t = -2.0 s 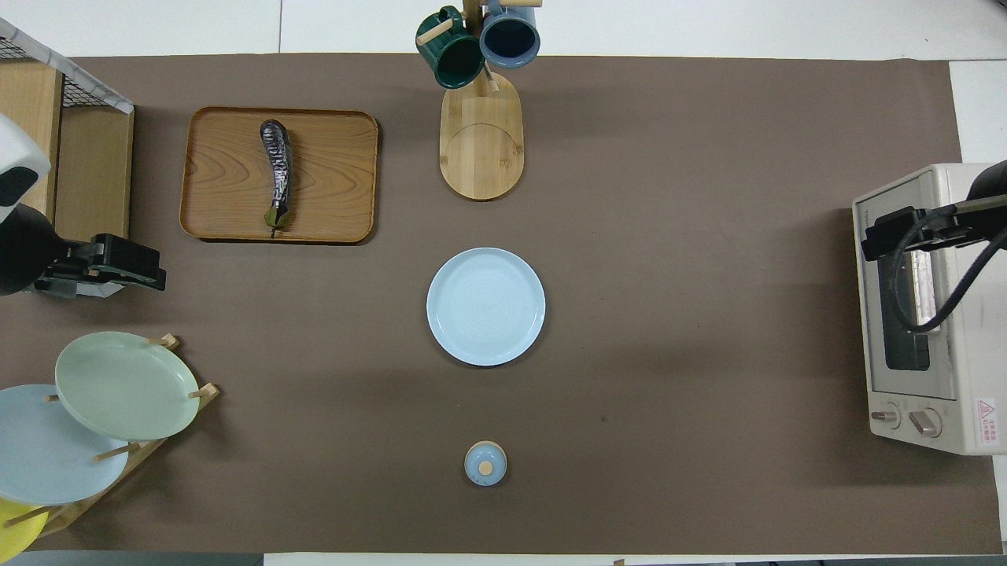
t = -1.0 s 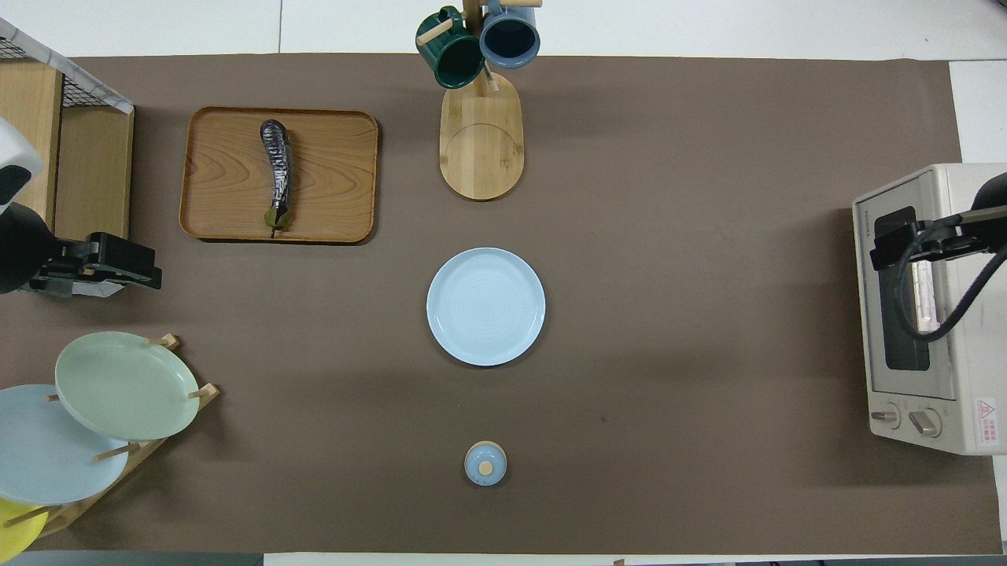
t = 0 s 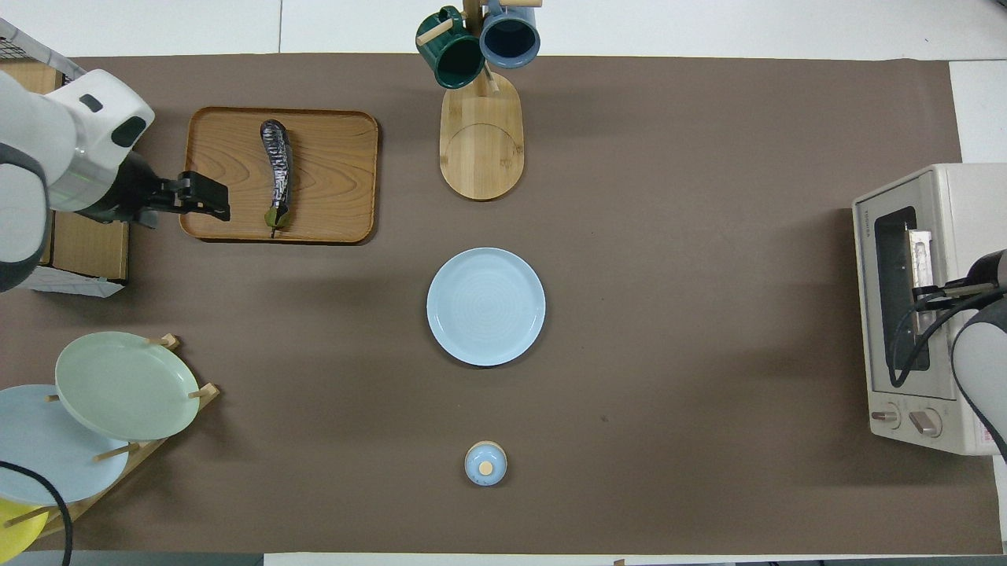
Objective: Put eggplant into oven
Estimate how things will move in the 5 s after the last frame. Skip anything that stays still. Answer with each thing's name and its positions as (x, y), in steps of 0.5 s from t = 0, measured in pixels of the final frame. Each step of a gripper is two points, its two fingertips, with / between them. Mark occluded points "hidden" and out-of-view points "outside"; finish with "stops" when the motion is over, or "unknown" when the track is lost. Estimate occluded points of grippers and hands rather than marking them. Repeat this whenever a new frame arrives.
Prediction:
dark purple eggplant: (279, 173) (279, 173) (279, 173) (279, 173) (280, 170) (290, 192) (403, 256) (475, 291) (489, 296) (498, 299) (499, 299)
oven door with glass window: (903, 288) (888, 287) (827, 291) (819, 294) stops
robot's left gripper: (221, 209)/(153, 217) (293, 188)/(237, 193) (306, 192)/(254, 192) (306, 202)/(261, 199) (290, 197)/(275, 196) (283, 219)/(265, 220) (427, 281)/(409, 282) (494, 318)/(478, 318) (497, 311)/(465, 313) (325, 208)/(263, 220) (233, 207)/(171, 215)
robot's right gripper: (929, 301)/(929, 301) (852, 301)/(852, 301) (768, 293)/(767, 293) (754, 293)/(754, 293) (722, 287)/(721, 287) (694, 275)/(692, 276) (700, 273)/(676, 276) (703, 271)/(672, 274) (703, 272)/(665, 276) (601, 284)/(562, 290) (428, 308)/(397, 316)

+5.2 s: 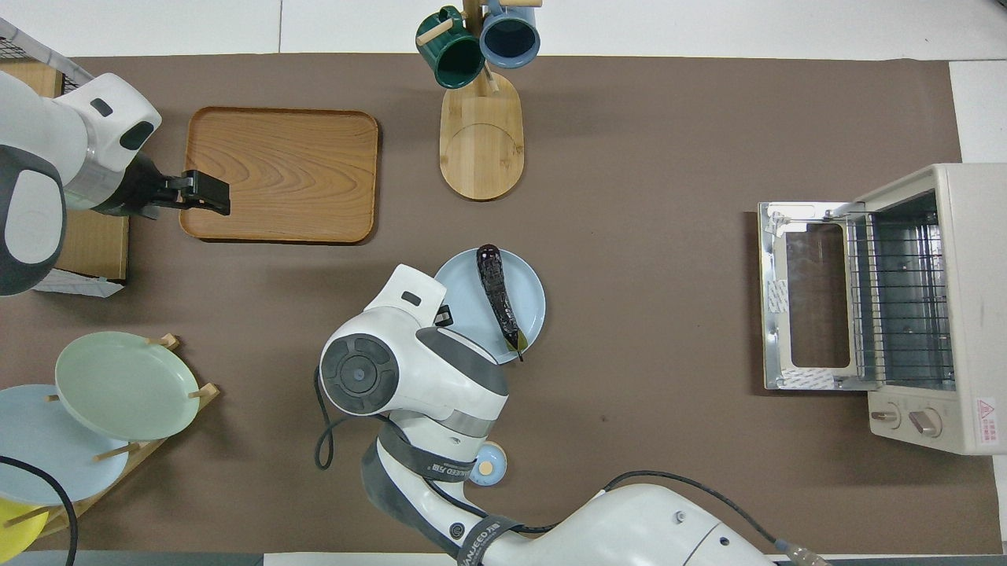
dark purple eggplant: (499, 299) (499, 299) (497, 300) (510, 301) (665, 293) (842, 286) hidden (898, 293) hidden hidden hidden
light blue plate: (486, 307) (486, 307) (485, 308) (496, 308) (650, 300) (859, 295) (896, 294) (894, 292) hidden (928, 299) (928, 299)
robot's left gripper: (222, 204)/(156, 209) (180, 209)/(102, 209) (171, 263)/(91, 263) (142, 254)/(55, 254) (119, 257)/(31, 258) stops
robot's right gripper: (423, 315)/(395, 323) (436, 322)/(412, 330) (440, 334)/(423, 340) (464, 323)/(462, 324) (635, 288)/(633, 288) (820, 308)/(818, 309) (849, 306)/(847, 307) (862, 305)/(830, 313) (777, 290)/(774, 291) (736, 299)/(736, 299) (744, 303)/(743, 303)

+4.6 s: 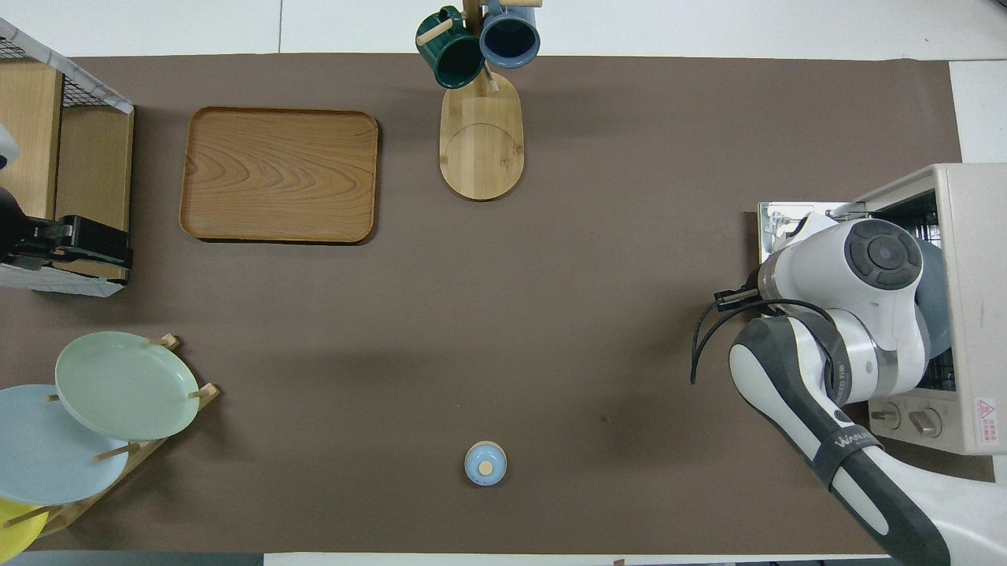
oven door with glass window: (815, 296) (817, 295) (839, 291) (872, 288) (903, 288) stops
robot's right gripper: (737, 300)/(736, 300) (748, 302)/(748, 302) (764, 296)/(763, 297) (866, 282)/(866, 282) (942, 269)/(921, 278) (965, 237)/(895, 253) (933, 234)/(852, 247) (942, 255)/(859, 264) (939, 258)/(857, 261) (951, 259)/(869, 260) (952, 255)/(870, 259)

